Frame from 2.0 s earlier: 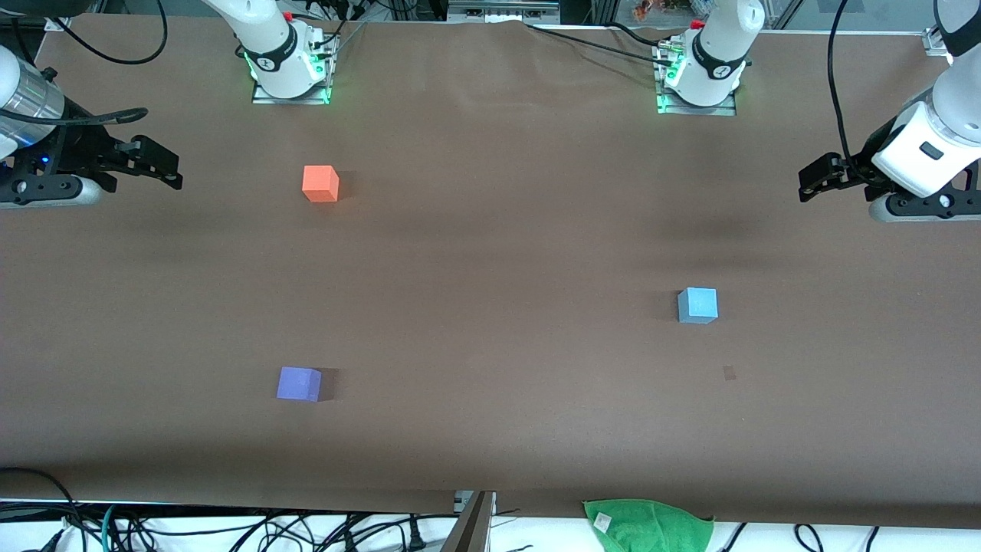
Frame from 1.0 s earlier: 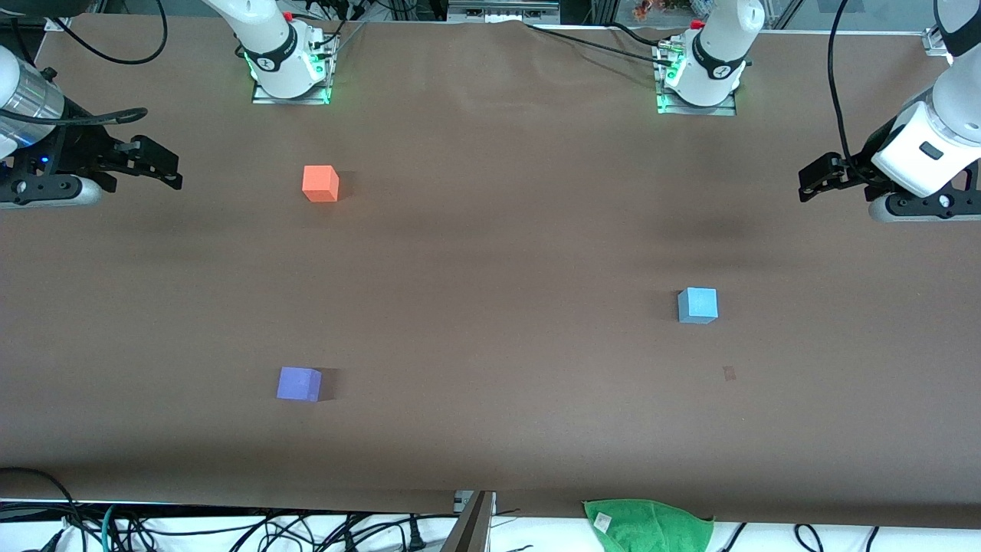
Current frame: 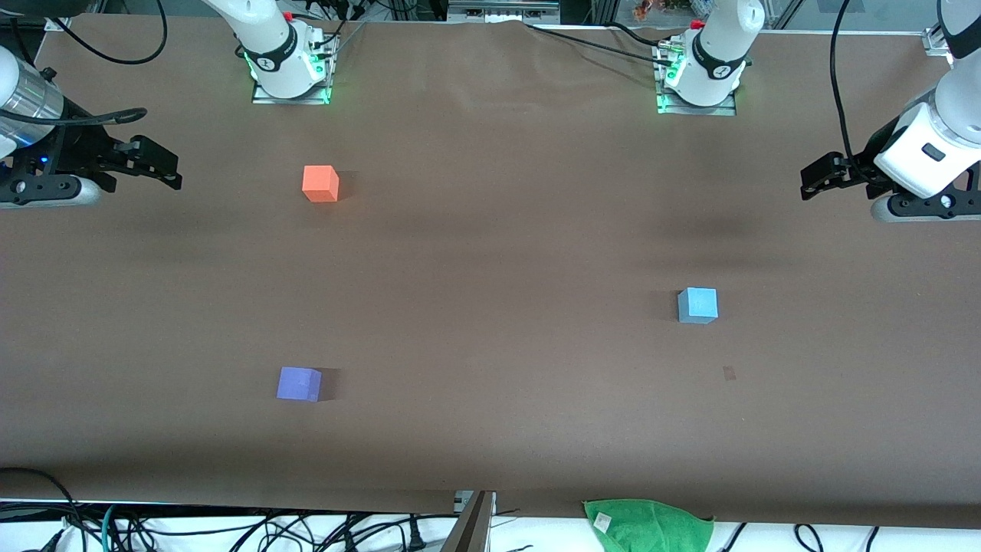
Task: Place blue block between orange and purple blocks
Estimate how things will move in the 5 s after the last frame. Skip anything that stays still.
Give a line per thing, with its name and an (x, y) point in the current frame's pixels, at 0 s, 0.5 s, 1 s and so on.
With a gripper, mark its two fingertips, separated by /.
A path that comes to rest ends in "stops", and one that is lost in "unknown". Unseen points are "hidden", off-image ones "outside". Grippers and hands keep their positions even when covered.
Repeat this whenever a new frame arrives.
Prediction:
robot's left gripper: (805, 194)/(865, 192) (802, 187)/(862, 185) (758, 213)/(813, 214) (715, 287)/(761, 290) (689, 302)/(731, 306) (678, 308)/(719, 313) (678, 310)/(702, 312) (672, 302)/(700, 305) (542, 268)/(569, 267) (484, 270)/(508, 270) (470, 271)/(508, 271)
robot's right gripper: (117, 186)/(177, 184) (117, 186)/(176, 184) (117, 186)/(176, 184) (115, 186)/(175, 184) (114, 186)/(173, 184) (113, 186)/(172, 184) (113, 186)/(172, 184) (113, 186)/(172, 184) (113, 186)/(172, 184) (120, 197)/(178, 196) (143, 222)/(198, 222)

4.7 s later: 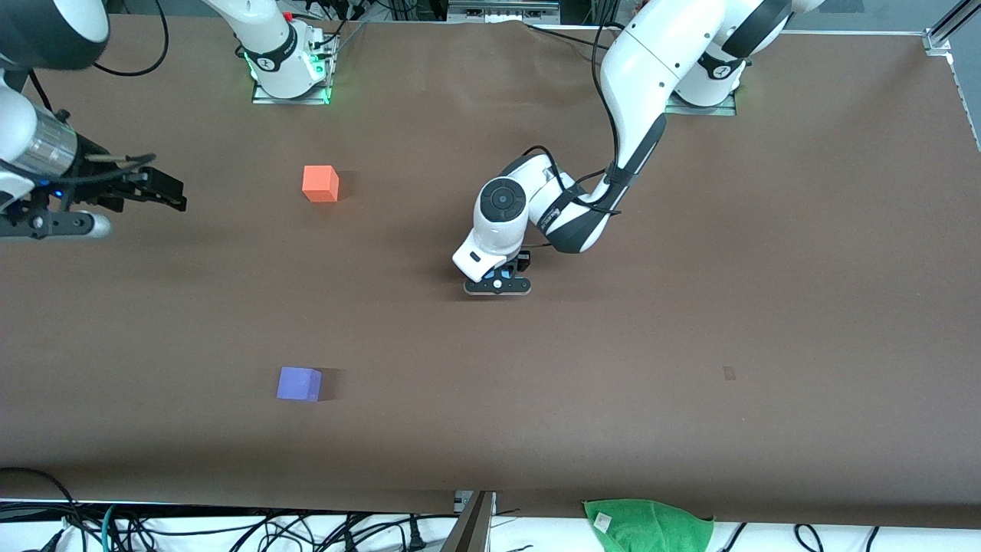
light blue block: hidden hidden (490, 268) (490, 268) (490, 268) (490, 268) (490, 268) (413, 276) (318, 277) stops
robot's left gripper: (480, 270)/(505, 270) (470, 268)/(511, 269) (541, 254)/(592, 252) (691, 261)/(749, 250) (758, 224)/(820, 218) (813, 200)/(875, 200) (801, 195)/(862, 197) (799, 187)/(860, 189) (794, 185)/(855, 187) stops
robot's right gripper: (124, 205)/(181, 205) (159, 233)/(211, 232) (237, 257)/(284, 252) (386, 278)/(430, 276) (459, 273)/(501, 269) (473, 273)/(513, 268) (477, 280)/(502, 277) (372, 306)/(399, 305) (288, 286)/(312, 286) (304, 277)/(327, 277) (281, 284)/(321, 284)

